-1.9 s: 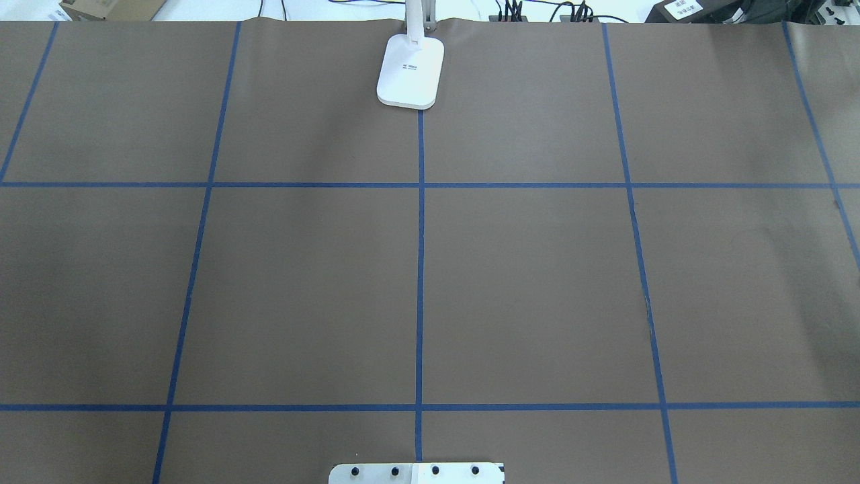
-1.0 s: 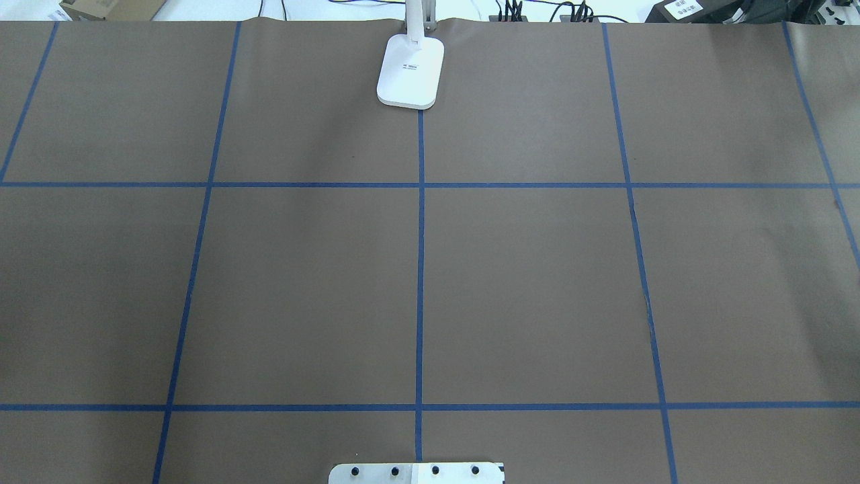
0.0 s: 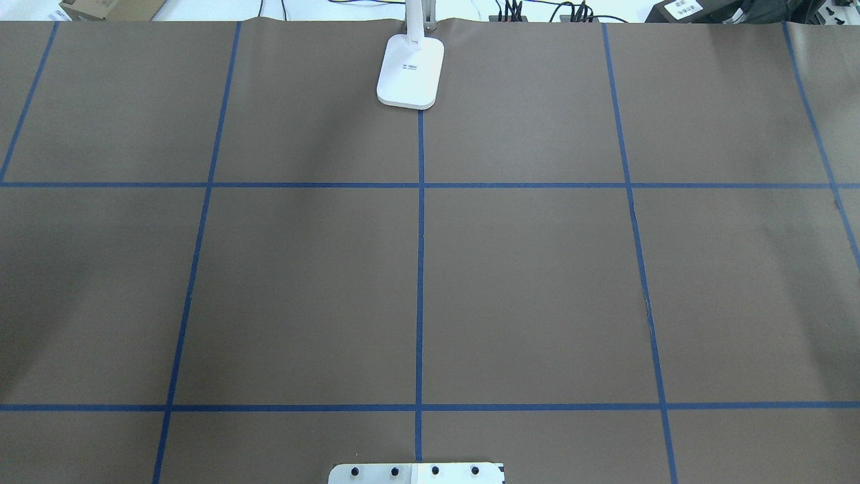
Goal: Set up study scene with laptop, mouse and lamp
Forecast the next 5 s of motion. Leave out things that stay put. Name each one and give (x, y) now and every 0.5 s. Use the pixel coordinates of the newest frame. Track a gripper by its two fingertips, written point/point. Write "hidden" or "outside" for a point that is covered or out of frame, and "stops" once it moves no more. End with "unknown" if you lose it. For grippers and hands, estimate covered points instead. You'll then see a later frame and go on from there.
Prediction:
open gray laptop: hidden hidden (38, 213) (128, 233) (196, 243) (243, 235) (271, 235) (282, 243) (293, 249) (299, 242) (300, 234)
robot's left gripper: outside outside outside (66, 144)/(68, 140) (149, 150)/(151, 146) (196, 141)/(197, 138) (229, 145)/(230, 142) (251, 159)/(251, 156) (262, 161)/(263, 158) (274, 152)/(274, 150) (278, 145)/(278, 142)

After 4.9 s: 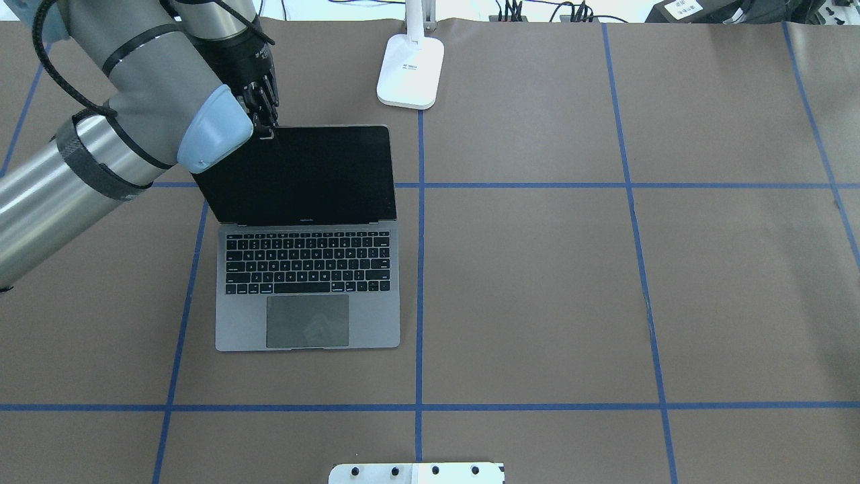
open gray laptop: (300, 237) (303, 227) (306, 217) (307, 208) (307, 202) stops
robot's left gripper: (277, 146)/(278, 144) (284, 137)/(284, 135) (286, 127)/(287, 125) (289, 119)/(290, 116) (289, 116)/(289, 113) (280, 123)/(286, 95) (254, 108)/(263, 62) (184, 96)/(201, 42) (124, 111)/(162, 63) (77, 135)/(132, 97) (56, 148)/(116, 114)

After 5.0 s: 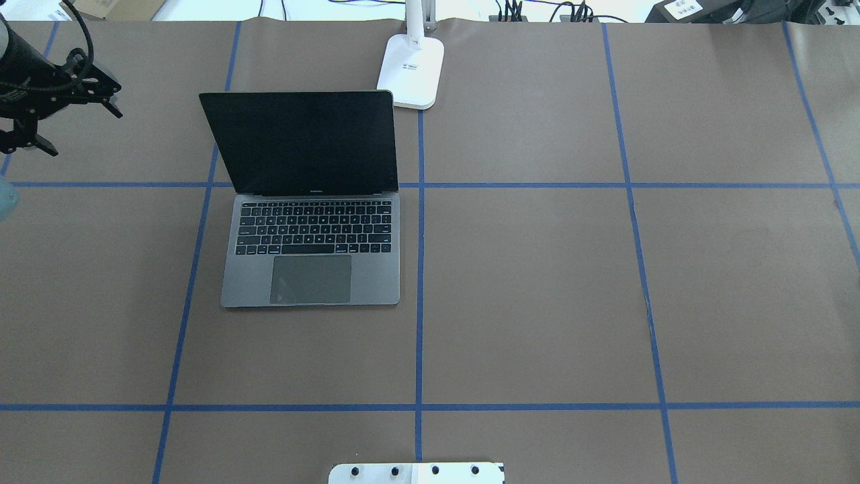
robot's left gripper: (56, 148)/(116, 114) (59, 147)/(119, 114) (63, 145)/(123, 112) (67, 141)/(127, 109) stops

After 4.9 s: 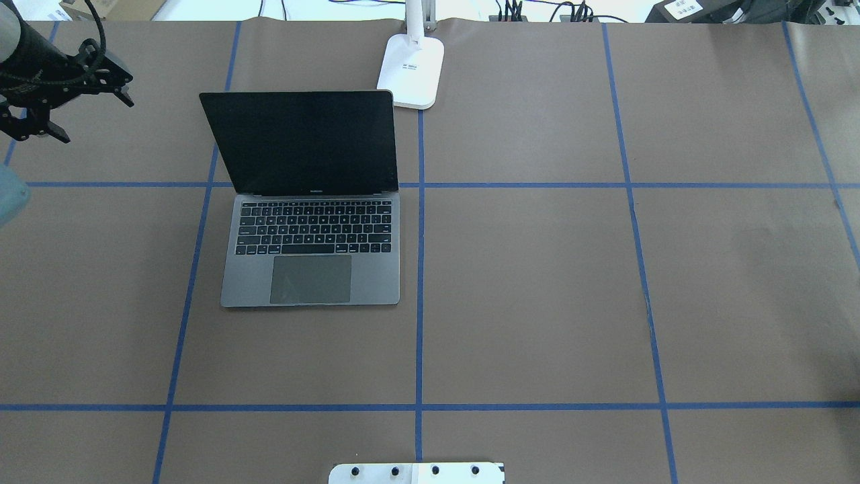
black mouse pad: hidden (830, 273) (728, 253) (640, 280) (568, 283) (537, 269) (521, 256) (512, 247) (505, 245) (499, 248) (494, 250)
robot's left gripper: (68, 135)/(127, 103) (67, 135)/(127, 104) (55, 140)/(117, 114) (2, 149)/(70, 136) outside/(43, 135) stops
robot's right gripper: outside outside (732, 232)/(732, 232) (637, 245)/(637, 245) (557, 246)/(557, 246) (512, 231)/(512, 231) (488, 219)/(488, 219) (477, 209)/(477, 209) (469, 209)/(470, 209) (460, 213)/(461, 213) (456, 215)/(456, 215)

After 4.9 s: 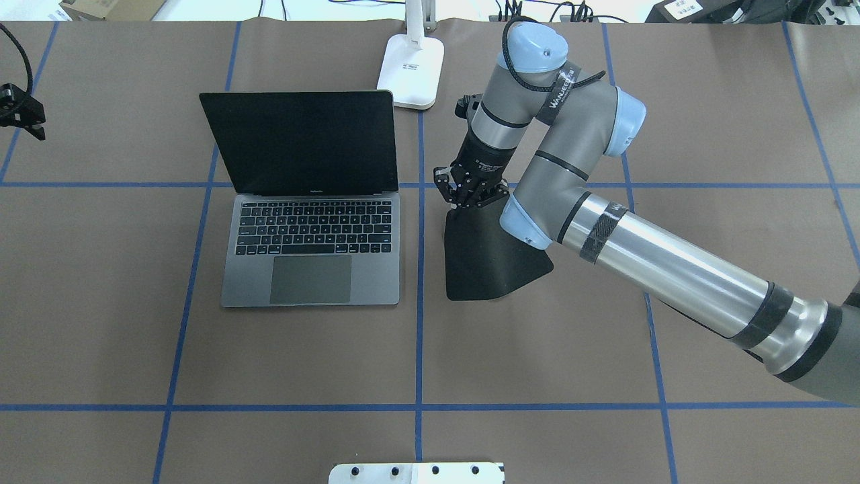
robot's left gripper: outside/(39, 134) outside/(40, 133) outside/(41, 132) outside/(41, 132) outside/(41, 132) outside/(42, 133) outside/(42, 133) outside/(28, 144) outside outside outside
robot's right gripper: (456, 215)/(457, 215) (455, 214)/(455, 214) (457, 215)/(457, 215) (459, 216)/(459, 217) (449, 209)/(473, 214) (433, 188)/(477, 196) (431, 162)/(475, 169) (489, 123)/(533, 131) (587, 117)/(633, 120) (685, 128)/(733, 121) (728, 163)/(775, 155)

